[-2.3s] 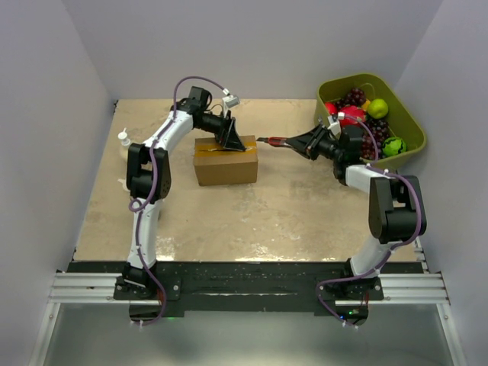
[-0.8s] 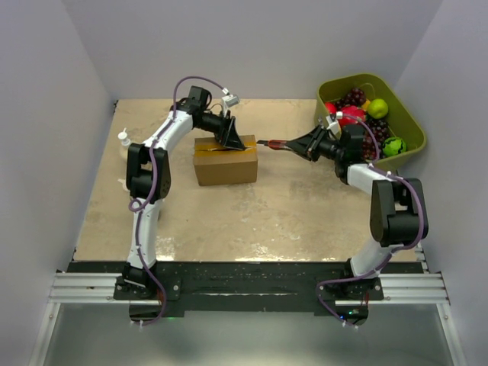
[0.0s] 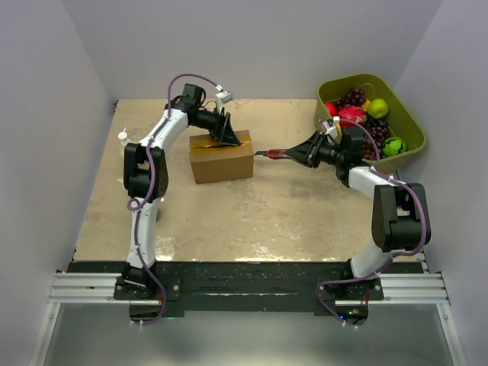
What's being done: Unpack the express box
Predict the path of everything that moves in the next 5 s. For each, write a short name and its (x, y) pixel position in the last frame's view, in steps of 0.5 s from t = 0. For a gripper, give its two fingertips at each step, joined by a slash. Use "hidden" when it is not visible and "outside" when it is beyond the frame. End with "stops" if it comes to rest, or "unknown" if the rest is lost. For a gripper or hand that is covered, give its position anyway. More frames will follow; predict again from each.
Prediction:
red utility knife: (278, 154) (276, 144) (273, 137) (275, 138) (275, 139) (275, 140) (275, 142) (276, 157) (293, 137) (289, 181) (293, 182)
robot's left gripper: (234, 138)/(239, 143) (235, 138)/(240, 144) (235, 139)/(240, 144) (235, 139)/(240, 144) (235, 139)/(240, 145) (235, 139)/(240, 144) (235, 138)/(240, 143) (235, 135)/(239, 139) (234, 132)/(240, 140) (226, 123)/(235, 134) (216, 120)/(225, 136)
robot's right gripper: (286, 153)/(287, 155) (290, 139)/(291, 142) (279, 137)/(280, 140) (282, 136)/(283, 139) (281, 139)/(282, 142) (280, 140)/(280, 142) (279, 142)/(281, 144) (279, 153)/(280, 155) (294, 140)/(297, 136) (293, 179)/(293, 174) (300, 182)/(304, 154)

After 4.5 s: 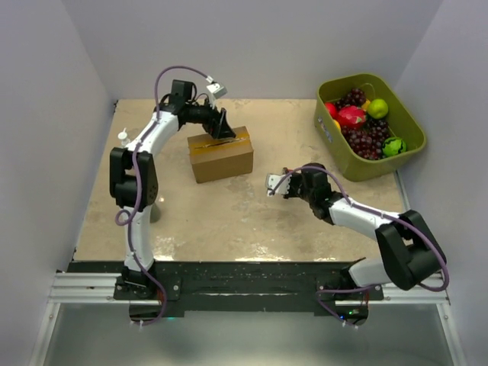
red utility knife: (288, 181) (294, 181) (286, 197) (293, 202) stops
robot's left gripper: (227, 123)/(235, 135) (217, 120)/(226, 135) (203, 122)/(212, 140) (205, 125)/(211, 143) (210, 129)/(215, 147) (213, 132)/(217, 149) (216, 133)/(216, 134) (211, 127)/(215, 136) (218, 112)/(221, 129) (223, 124)/(223, 134) (220, 128)/(220, 128)
robot's right gripper: (293, 178)/(294, 174) (301, 189)/(304, 162) (284, 127)/(302, 108) (243, 147)/(256, 126) (237, 150)/(253, 136) (235, 150)/(253, 139) (236, 150)/(253, 138) (240, 161)/(256, 148) (239, 161)/(255, 148) (239, 161)/(255, 149) (239, 142)/(254, 135)

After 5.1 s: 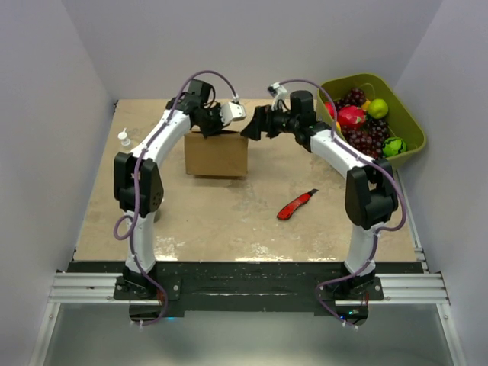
cardboard express box: (217, 153) (217, 155) (220, 157) (222, 159) (222, 163) (219, 165) (215, 165) stops
robot's left gripper: (218, 132)/(218, 132) (213, 132)/(213, 132) (214, 134)/(214, 134) (216, 135)/(216, 135) (217, 139)/(217, 139) (212, 142)/(212, 142) (211, 143)/(211, 143) (205, 138)/(205, 138) (206, 141)/(207, 141) (187, 146)/(197, 157) (185, 142)/(191, 151)
robot's right gripper: (241, 134)/(256, 129) (230, 125)/(246, 119) (232, 137)/(250, 134) (234, 135)/(253, 133) (233, 144)/(253, 137) (231, 160)/(250, 147) (229, 158)/(245, 140) (221, 165)/(225, 142) (220, 176)/(222, 154) stops

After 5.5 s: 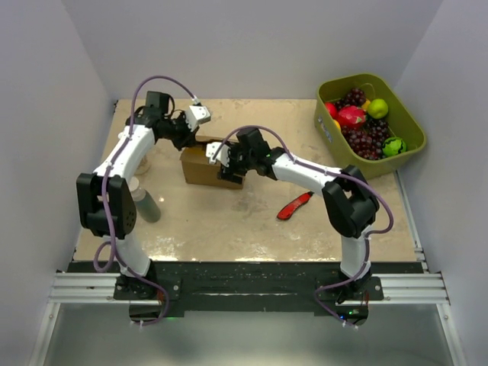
cardboard express box: (213, 163) (214, 163) (220, 161) (221, 166) (224, 168) (227, 169) (226, 165) stops
robot's right gripper: (225, 178)/(227, 157) (230, 178)/(230, 158) (234, 176)/(232, 153) (231, 175)/(227, 154) (231, 178)/(229, 168) (237, 174)/(237, 169) (226, 157)/(227, 132) (223, 151)/(223, 130) (228, 160)/(227, 146) (227, 162)/(227, 146) (229, 157)/(229, 151)

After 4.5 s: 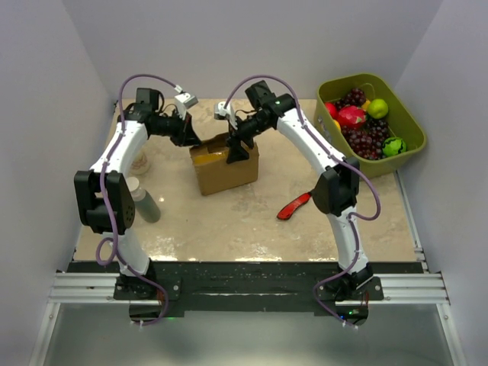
robot's left gripper: (201, 142)/(201, 142) (202, 142)/(202, 142) (206, 143)/(206, 143) (209, 148)/(209, 148) stops
robot's right gripper: (227, 162)/(227, 146) (229, 157)/(229, 151) (239, 179)/(239, 179) (242, 175)/(242, 174) (240, 141)/(241, 125) (231, 139)/(233, 135) (241, 166)/(244, 159) (226, 168)/(233, 156) (228, 163)/(235, 153) (225, 166)/(230, 158) (227, 160)/(227, 159)

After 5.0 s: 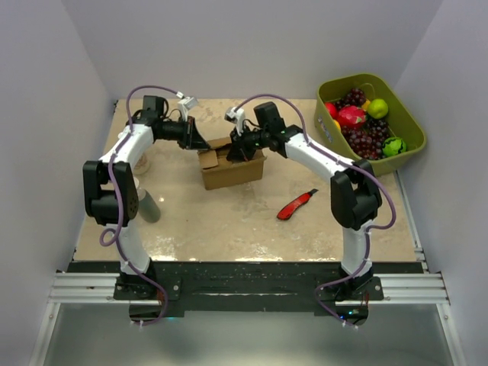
small brown package: (231, 158) (232, 131) (258, 131) (289, 137) (301, 141) (299, 142) (299, 142) (299, 142) (299, 142) (298, 143) (295, 149)
small tan carton: hidden hidden hidden (228, 157) (228, 158) (228, 160) (229, 162) (231, 164) (232, 166) (236, 164) (237, 166)
robot's left gripper: (210, 147)/(210, 147) (208, 138)/(208, 138) (205, 131)/(205, 131) (202, 137)/(202, 137) (203, 139)/(203, 139) (206, 140)/(206, 140) (205, 143)/(205, 143) stops
robot's right gripper: (227, 158)/(227, 157) (225, 112)/(225, 112) (255, 81)/(256, 81) (274, 116)/(288, 108) (217, 134)/(218, 132) (237, 169)/(240, 163) (230, 154)/(233, 149) (238, 160)/(248, 150) (233, 163)/(245, 150) (240, 157)/(241, 157) (229, 135)/(229, 134)

